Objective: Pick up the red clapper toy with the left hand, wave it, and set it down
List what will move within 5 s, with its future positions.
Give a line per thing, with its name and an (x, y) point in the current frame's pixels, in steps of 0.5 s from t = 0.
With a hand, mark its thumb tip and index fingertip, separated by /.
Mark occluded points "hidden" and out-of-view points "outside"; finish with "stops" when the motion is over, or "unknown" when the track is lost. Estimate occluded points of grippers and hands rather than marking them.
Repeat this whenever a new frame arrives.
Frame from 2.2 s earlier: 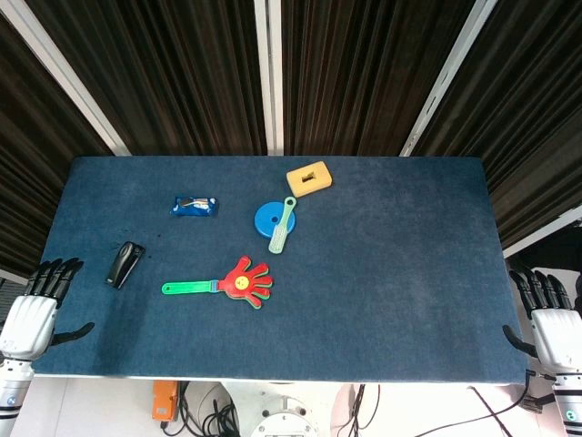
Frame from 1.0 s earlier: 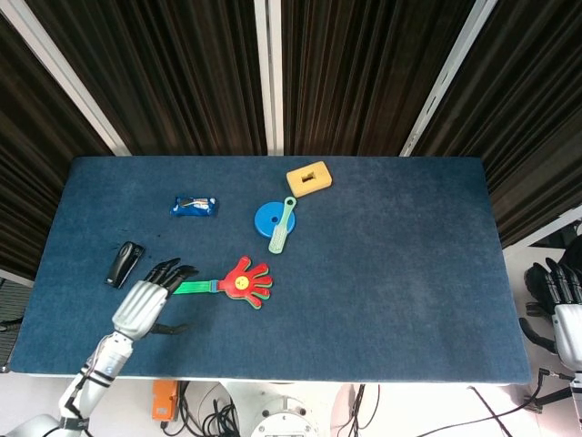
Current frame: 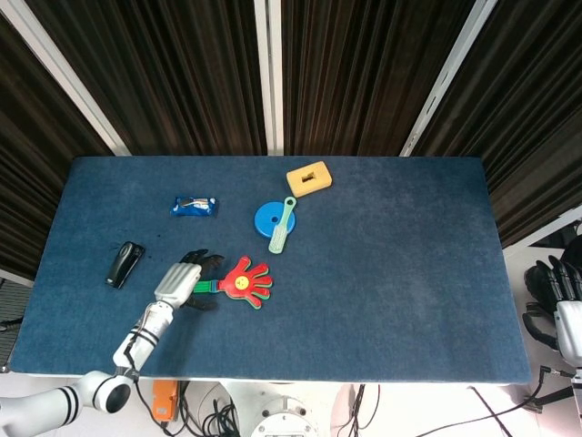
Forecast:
red hand-shaped clapper toy: (228, 284) (228, 284) (228, 284) (228, 284) (229, 284) (230, 279) (227, 261) (217, 251) (202, 250) (198, 248) (204, 255)
left robot hand: (218, 306)/(225, 258) (219, 297)/(226, 258) (218, 297)/(224, 264) (214, 296)/(217, 270) (214, 295)/(216, 274) (215, 291)/(216, 273) (211, 274)/(210, 259) (202, 267)/(203, 248) (194, 264)/(193, 237) (194, 264)/(184, 247) (195, 267)/(190, 252)

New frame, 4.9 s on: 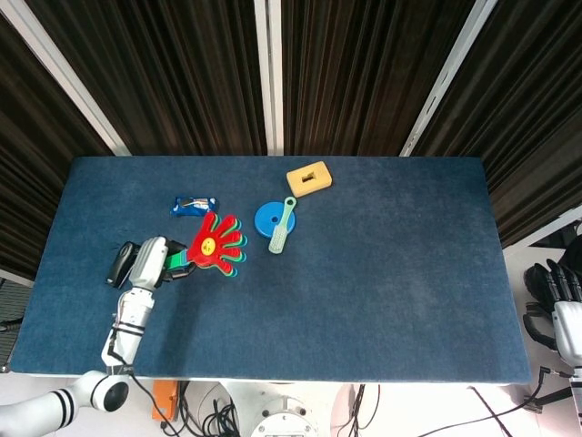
red hand-shaped clapper toy: (200, 250) (218, 273) (216, 281) (179, 229) (146, 216) (230, 286) (222, 257) (188, 214) (196, 231) (237, 279) (181, 205)
left robot hand: (195, 265)/(187, 249) (196, 277)/(199, 262) (195, 283)/(200, 269) (192, 258)/(184, 247) (182, 245)/(176, 236) (206, 285)/(213, 272) (211, 270)/(208, 258) (202, 240)/(194, 233) (204, 248)/(200, 242) (218, 283)/(224, 270) (208, 234)/(199, 232)

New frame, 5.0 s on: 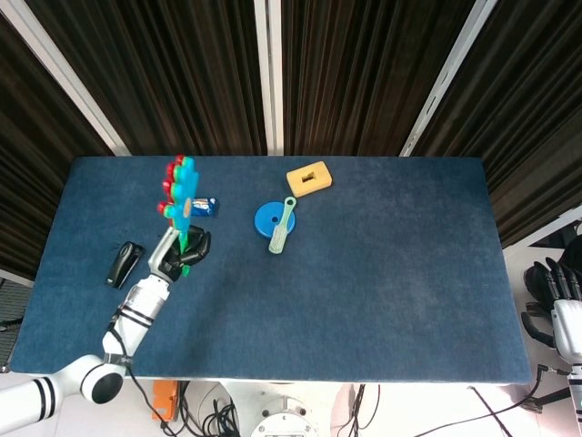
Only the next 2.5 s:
red hand-shaped clapper toy: (181, 205) (207, 227) (242, 303) (251, 295) (263, 292) (265, 290)
left robot hand: (208, 234)/(199, 232) (212, 257)/(202, 244) (214, 293)/(223, 282) (223, 298)/(230, 283) (238, 300)/(241, 274) (242, 295)/(241, 233)
right robot hand: (522, 313)/(534, 262) (522, 313)/(534, 262) (524, 313)/(536, 262) (527, 312)/(539, 261) (531, 312)/(543, 261) (532, 311)/(546, 260)

